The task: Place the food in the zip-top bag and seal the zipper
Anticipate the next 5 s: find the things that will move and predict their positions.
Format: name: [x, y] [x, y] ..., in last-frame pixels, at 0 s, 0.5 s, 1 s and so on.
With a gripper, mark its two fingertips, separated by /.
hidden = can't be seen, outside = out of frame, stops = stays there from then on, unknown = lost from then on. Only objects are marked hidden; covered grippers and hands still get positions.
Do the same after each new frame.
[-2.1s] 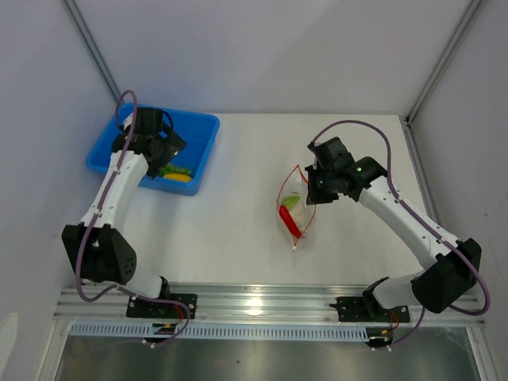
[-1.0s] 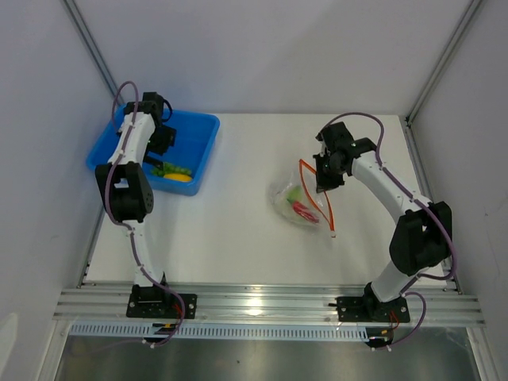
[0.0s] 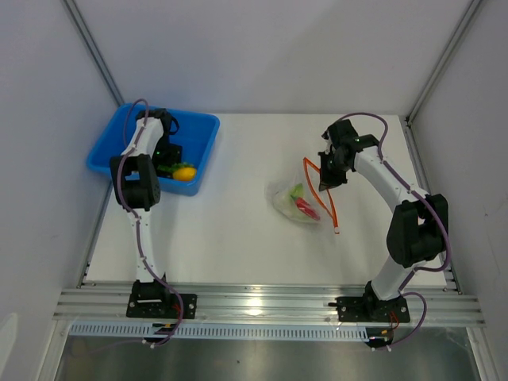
clear zip-top bag with orange zipper: [302, 198] [303, 197] [303, 197] [303, 196] [303, 195] [301, 199] [299, 202] [299, 200] [297, 198] [291, 202] [285, 204]
green grape bunch: [174, 167] [175, 167] [174, 170] [170, 163] [167, 156] [181, 161] [209, 161] [215, 153] [247, 172] [271, 188] [274, 190]
yellow-orange mango: [184, 174] [187, 172] [186, 175] [185, 175] [185, 175] [188, 175] [200, 170] [202, 167] hidden hidden hidden
red chili pepper: [306, 208] [306, 208] [306, 208] [306, 208] [306, 208] [303, 212] [300, 215] [300, 214] [293, 216] [287, 218] [283, 220]
white cauliflower with green leaves: [289, 201] [290, 201] [290, 201] [290, 200] [290, 199] [289, 202] [287, 205] [288, 204] [292, 204] [289, 207] [286, 211]
robot's left gripper: [172, 185]/[179, 167] [174, 183]/[179, 169] [172, 180]/[175, 173] [170, 171]/[172, 165] [166, 160]/[167, 156] [180, 169]/[181, 165] [210, 164]/[211, 161] [216, 162]/[218, 159] [256, 169]/[257, 168] [275, 189]/[276, 188] [274, 191]/[275, 189]
robot's right gripper: [320, 189]/[320, 189] [321, 189]/[321, 189] [322, 188]/[322, 188] [322, 187]/[322, 187] [321, 183]/[321, 183] [316, 183]/[316, 183] [309, 192]/[309, 192] [307, 187]/[307, 187] [297, 177]/[297, 177] [294, 183]/[294, 183] [291, 186]/[291, 186]

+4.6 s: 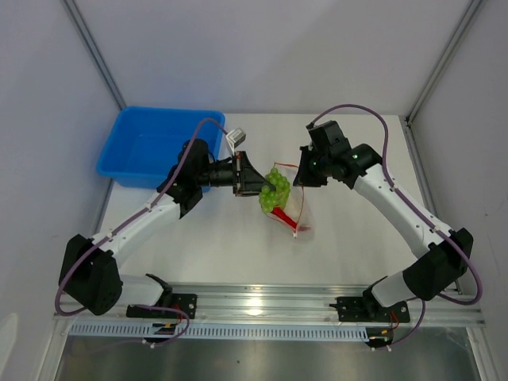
clear zip-top bag with orange zipper: [290, 202] [284, 204] [277, 202] [278, 201] [280, 201] [283, 200] [291, 200] [303, 199] [304, 200] stops
green grape bunch: [275, 190] [274, 190] [273, 190] [279, 205] [286, 221] [291, 228] [294, 227] [303, 224] stops
red chili pepper: [286, 218] [282, 220] [277, 220] [275, 219] [273, 217] [274, 217] [278, 219] [288, 220] stops
robot's left gripper: [275, 190]/[276, 189] [273, 190]/[275, 188] [272, 191]/[276, 190] [267, 190]/[282, 187] [252, 177]/[274, 175] [205, 156]/[226, 139] [195, 162]/[204, 136] [190, 152]/[198, 127] [191, 167]/[202, 146] [194, 173]/[209, 155] [195, 182]/[210, 166]
robot's right gripper: [294, 184]/[294, 184] [291, 186]/[291, 186] [288, 186]/[288, 186] [288, 186]/[288, 186] [291, 186]/[291, 186] [296, 186]/[296, 186] [307, 185]/[307, 185] [322, 182]/[322, 182] [324, 183]/[324, 183] [323, 184]/[323, 184] [324, 189]/[324, 189]

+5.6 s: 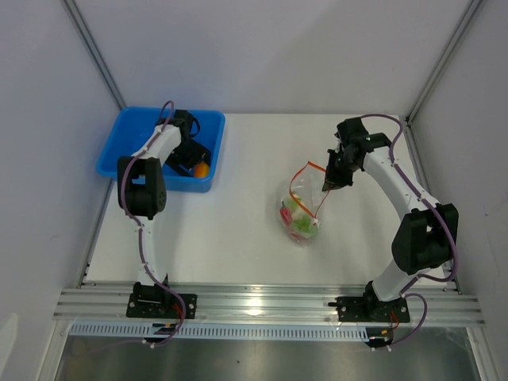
clear zip-top bag with orange zipper: [302, 203] [302, 203] [303, 203] [303, 202] [303, 202] [301, 202] [294, 204] [286, 208] [283, 213] stops
green grape bunch: [303, 225] [303, 225] [303, 225] [304, 225] [305, 225] [305, 225] [300, 228] [297, 231] stops
yellow-orange mango: [201, 168] [198, 169] [197, 170] [196, 170] [191, 162] [199, 155] [232, 160] [262, 175] [276, 197] [276, 208] [278, 212]
red chili pepper: [287, 220] [287, 220] [288, 220] [288, 220] [289, 220] [288, 220] [282, 223] [277, 227] stops
white cauliflower with green leaves: [295, 207] [295, 207] [296, 207] [296, 207] [296, 207] [295, 207] [288, 209] [283, 211] [282, 214] stops
robot's left gripper: [195, 182]/[208, 167] [191, 180]/[203, 165] [190, 171]/[195, 164] [189, 173]/[194, 165] [182, 164]/[185, 155] [183, 154]/[186, 144] [227, 154]/[232, 145] [257, 167]/[262, 159] [275, 188]/[282, 183] [275, 199]/[283, 195] [276, 201]/[284, 196]
robot's right gripper: [324, 189]/[324, 189] [325, 189]/[325, 189] [324, 188]/[324, 188] [324, 186]/[324, 186] [323, 186]/[323, 186] [321, 185]/[321, 185] [309, 187]/[309, 187] [296, 193]/[296, 193] [292, 194]/[292, 194] stops

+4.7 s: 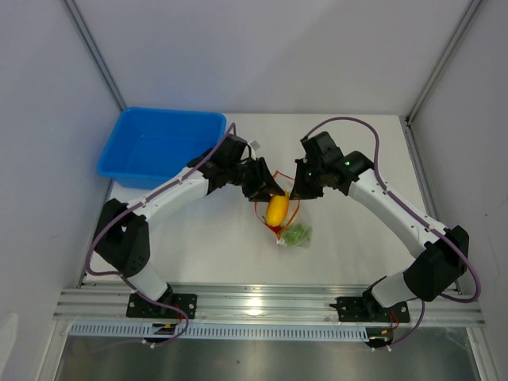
clear zip-top bag with orange zipper: [283, 213] [283, 213] [283, 210] [283, 211] [280, 223] [282, 234] [279, 239] [269, 248] stops
green grape bunch: [295, 234] [296, 232] [295, 232] [297, 232] [298, 238] [298, 245] [297, 251] stops
yellow-orange mango: [277, 209] [279, 213] [281, 211] [282, 213] [279, 228] [280, 240] [286, 243] [274, 273] [271, 282] stops
red chili pepper: [275, 229] [275, 225] [275, 223] [275, 224] [274, 239] [275, 248] [279, 247] [279, 251] stops
white cauliflower with green leaves: [283, 215] [284, 214] [284, 214] [285, 214] [284, 221] [282, 227] [279, 226] stops
robot's left gripper: [276, 200]/[284, 195] [271, 199]/[290, 190] [264, 194]/[286, 188] [248, 185]/[270, 187] [253, 194]/[266, 197] [269, 214]/[269, 214] [255, 215]/[255, 215] [253, 204]/[253, 204] [229, 254]/[235, 252] [219, 259]/[231, 254] [211, 266]/[222, 259]
robot's right gripper: [291, 197]/[291, 197] [293, 195]/[293, 195] [294, 192]/[294, 192] [294, 195]/[294, 195] [287, 207]/[287, 207] [291, 220]/[296, 219] [302, 238]/[317, 234] [286, 264]/[303, 254] [301, 280]/[318, 274] [294, 284]/[310, 279] [290, 286]/[305, 281]

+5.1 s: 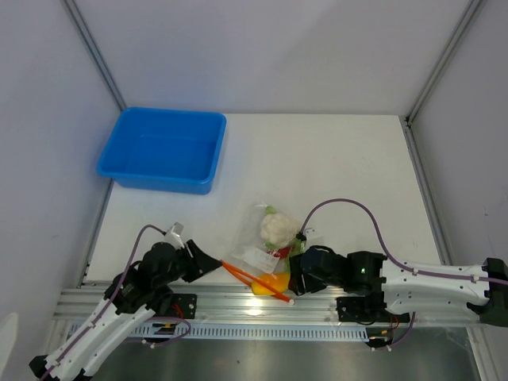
clear zip-top bag with orange zipper: [268, 251] [268, 251] [269, 250] [271, 251] [270, 249] [261, 240] [248, 235] [245, 234] [264, 241] [266, 249] [266, 251]
green grape bunch: [298, 255] [298, 255] [298, 255] [297, 255] [292, 256] [268, 246] [252, 236] [250, 235] [275, 246] [281, 259] [282, 268]
yellow-orange mango: [271, 283] [271, 283] [271, 283] [274, 283] [270, 277] [269, 253] [260, 241] [259, 240] [270, 234] [268, 243] [269, 249]
red chili pepper: [280, 252] [280, 252] [282, 252] [284, 251] [281, 250] [260, 246] [244, 243] [243, 242] [269, 253] [267, 263] [264, 268]
white cauliflower with green leaves: [277, 228] [277, 228] [277, 228] [277, 228] [271, 228] [254, 232] [232, 231] [229, 230] [253, 250] [254, 257] [256, 259]
robot's left gripper: [214, 267]/[221, 262] [222, 267]/[226, 265] [228, 261]/[232, 259] [234, 262]/[234, 262] [236, 248]/[236, 248] [239, 217]/[239, 217] [237, 203]/[237, 203] [235, 202]/[235, 202] [225, 216]/[225, 216] [212, 221]/[230, 230] [239, 214]/[244, 246]
robot's right gripper: [289, 286]/[305, 280] [289, 285]/[304, 279] [288, 284]/[304, 278] [290, 287]/[306, 281] [290, 293]/[304, 284] [283, 288]/[297, 276] [282, 263]/[293, 254] [277, 255]/[277, 255] [283, 233]/[283, 233] [278, 248]/[278, 248] [281, 258]/[281, 258]

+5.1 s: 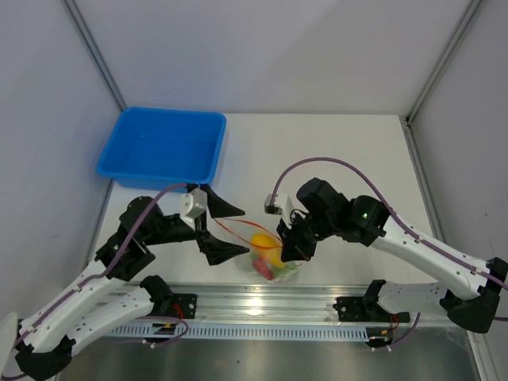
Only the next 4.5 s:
clear zip-top bag with orange zipper: [266, 252] [270, 256] [273, 259] [275, 260] [269, 261] [264, 259] [261, 260] [266, 258] [258, 260] [257, 263]
green grape bunch: [283, 269] [287, 275] [288, 277] [288, 277] [287, 270] [283, 267] [282, 267] [291, 258] [288, 261] [287, 260]
yellow-orange mango: [270, 250] [273, 254] [275, 256] [275, 256] [272, 257] [268, 258] [266, 259] [273, 254] [268, 255] [264, 259]
red chili pepper: [264, 269] [265, 272] [266, 273] [267, 273] [266, 273] [265, 274] [263, 275] [278, 270] [271, 274] [269, 275]
white cauliflower with green leaves: [256, 260] [259, 263] [260, 264] [260, 264] [253, 264] [247, 266] [245, 267] [254, 270] [247, 271] [246, 272]
robot's left gripper: [246, 213]/[250, 247] [261, 212]/[260, 249] [276, 225]/[267, 258] [278, 230]/[273, 256] [271, 244]/[271, 244] [269, 245]/[269, 245] [269, 246]/[269, 246] [266, 248]/[266, 248] [270, 241]/[268, 257] [275, 250]/[275, 250]
robot's right gripper: [282, 259]/[282, 259] [283, 263]/[283, 263] [282, 264]/[282, 264] [282, 263]/[282, 263] [282, 262]/[288, 247] [292, 248]/[305, 234] [284, 253]/[288, 248] [287, 236]/[288, 236] [281, 243]/[281, 242] [278, 239]/[279, 238]

